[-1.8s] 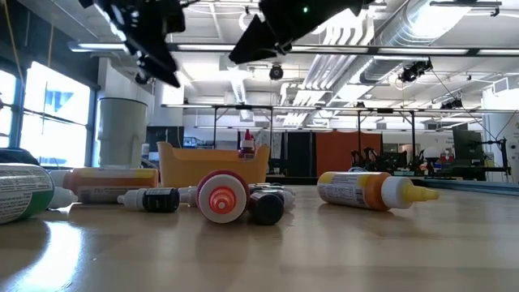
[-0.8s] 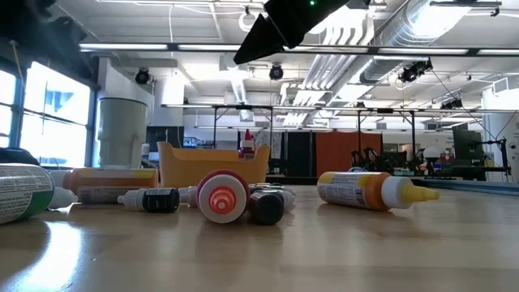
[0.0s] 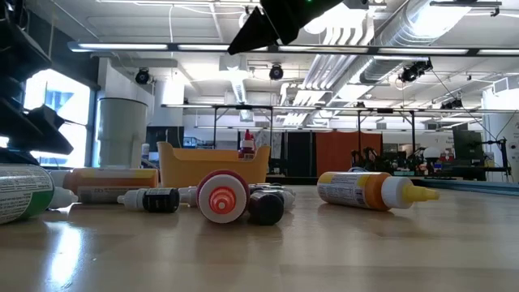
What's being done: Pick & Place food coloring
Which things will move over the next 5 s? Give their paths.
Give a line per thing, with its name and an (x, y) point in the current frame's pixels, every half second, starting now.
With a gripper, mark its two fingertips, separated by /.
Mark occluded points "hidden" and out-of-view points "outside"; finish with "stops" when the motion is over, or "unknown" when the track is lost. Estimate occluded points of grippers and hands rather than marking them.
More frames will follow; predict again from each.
orange food coloring bottle: (101, 185) (101, 185) (101, 185) (101, 185) (101, 185) (101, 185) (109, 184) (117, 183) (121, 176) (143, 130) (164, 85)
robot's left gripper: (68, 147)/(33, 133) (57, 150)/(21, 128) (51, 145)/(11, 118) (74, 147)/(46, 131) (74, 165)/(45, 159) (82, 181)/(54, 180) (85, 195)/(73, 195) (94, 187)/(76, 186) (92, 187)/(77, 188) (106, 161)/(97, 159) (141, 74)/(138, 73)
robot's right gripper: (229, 51)/(233, 49) (229, 51)/(233, 49) (229, 51)/(233, 49) (231, 54)/(235, 54) (232, 55)/(235, 55) (232, 55)/(235, 55) (232, 56)/(236, 55) (233, 57)/(236, 56) (233, 57)/(236, 56) (233, 57)/(236, 56) (238, 63)/(239, 65)

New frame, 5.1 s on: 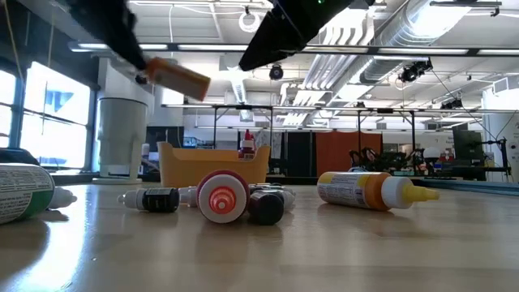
orange food coloring bottle: (169, 75) (183, 101) (197, 126) (208, 146) (207, 150) (206, 157) hidden hidden hidden hidden (223, 130)
robot's left gripper: (153, 68)/(151, 67) (176, 105)/(176, 104) (191, 128)/(189, 129) (199, 133)/(197, 134) (193, 137)/(194, 137) (199, 149)/(200, 149) (206, 149)/(207, 149) (191, 161)/(191, 161) (188, 177)/(187, 180) (182, 175)/(181, 177) (205, 132)/(202, 134)
robot's right gripper: (241, 67)/(242, 69) (262, 90)/(264, 86) (269, 96)/(270, 91) (324, 108)/(326, 99) (370, 88)/(377, 79) (347, 62)/(354, 61) (339, 57)/(344, 57) (339, 57)/(344, 57) (338, 57)/(342, 57) (337, 55)/(340, 56) (319, 37)/(319, 39)

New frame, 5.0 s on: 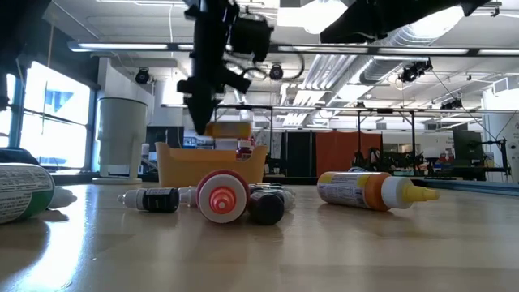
orange food coloring bottle: (223, 130) (267, 67) (277, 58) (282, 55) (284, 56) (285, 58) (283, 42) (269, 19) hidden hidden hidden
robot's left gripper: (205, 132)/(202, 134) (247, 78)/(245, 81) (258, 71)/(257, 73) (260, 71)/(259, 73) (259, 69)/(258, 73) (249, 49)/(246, 57) outside (233, 29)/(238, 19) (221, 27)/(223, 11) (224, 40)/(226, 24) outside
robot's right gripper: (319, 37)/(319, 39) (307, 57)/(308, 60) (293, 49)/(294, 54) (292, 46)/(293, 50) (292, 47)/(293, 50) (293, 52)/(296, 54) (292, 35)/(294, 38) (282, 11)/(283, 18) outside outside outside

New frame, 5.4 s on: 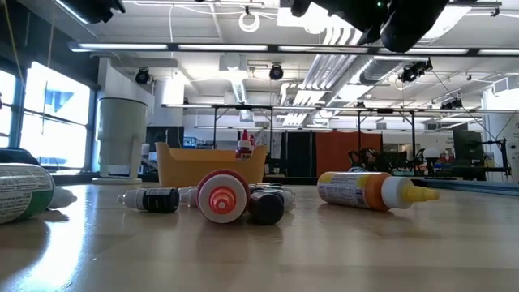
orange food coloring bottle: hidden hidden hidden hidden (208, 116) (222, 152) stops
robot's left gripper: outside outside outside (234, 15)/(238, 11) (212, 106)/(218, 104) (225, 147)/(231, 146) (226, 143)/(235, 143) (223, 139)/(233, 139) (233, 92)/(240, 86) (229, 58)/(230, 44) (237, 9)/outside
robot's right gripper: outside outside outside (251, 71)/(260, 73) (264, 87)/(275, 86) (263, 87)/(275, 85) (263, 87)/(274, 85) (260, 90)/(270, 89) (263, 100)/(270, 97) (272, 64)/(279, 66) (302, 28)/(308, 40)

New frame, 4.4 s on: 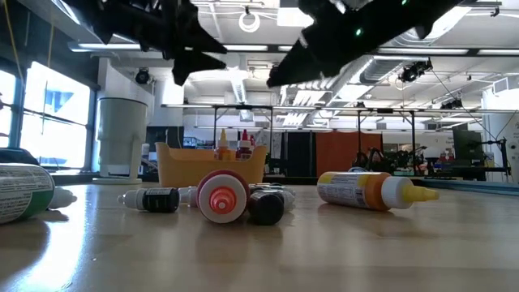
yellow food coloring bottle: (373, 191) (373, 191) (373, 191) (373, 191) (373, 191) (373, 191) (374, 191) (375, 190) (370, 175) (335, 146) (293, 114)
robot's left gripper: (227, 64)/(228, 51) (238, 10)/outside (232, 50)/(231, 40) (235, 69)/(231, 61) (239, 51)/(236, 42) (240, 51)/(238, 44) (239, 52)/(237, 45) (239, 52)/(237, 45) (239, 52)/(237, 45) (250, 66)/(243, 65) (276, 80)/(268, 91)
robot's right gripper: (268, 81)/(274, 81) (295, 33)/(301, 43) (344, 38)/(339, 69) (397, 64)/(385, 101) (440, 109)/(429, 130) (408, 169)/(404, 178) (408, 194)/(409, 203) (389, 197)/(393, 205) (403, 200)/(404, 205) (347, 148)/(350, 159) (291, 102)/(299, 122)

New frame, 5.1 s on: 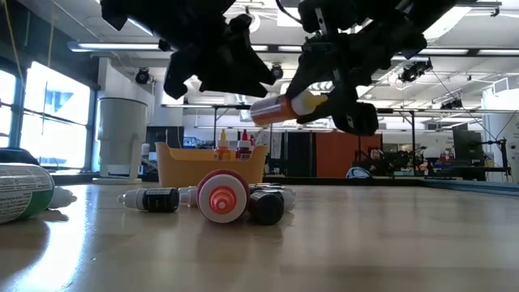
yellow food coloring bottle: (285, 107) (276, 96) (267, 85) (263, 81) (262, 79) (260, 73) (259, 71) (260, 73) (257, 71) (245, 68) (241, 77)
robot's left gripper: (275, 83)/(268, 95) (272, 79)/(266, 93) (270, 70)/(262, 89) (266, 70)/(259, 88) (263, 71)/(256, 89) (264, 68)/(253, 93) (267, 62)/(257, 86) (267, 64)/(259, 83) (266, 62)/(258, 82) (239, 53)/(234, 72) (230, 58)/(237, 67)
robot's right gripper: (287, 97)/(295, 118) (264, 80)/(272, 100) (260, 65)/(267, 87) (259, 63)/(265, 84) (259, 61)/(265, 83) (260, 56)/(265, 79) (257, 57)/(262, 80) (257, 57)/(262, 81) (256, 55)/(262, 82) (263, 52)/(267, 84) (275, 54)/(278, 89)

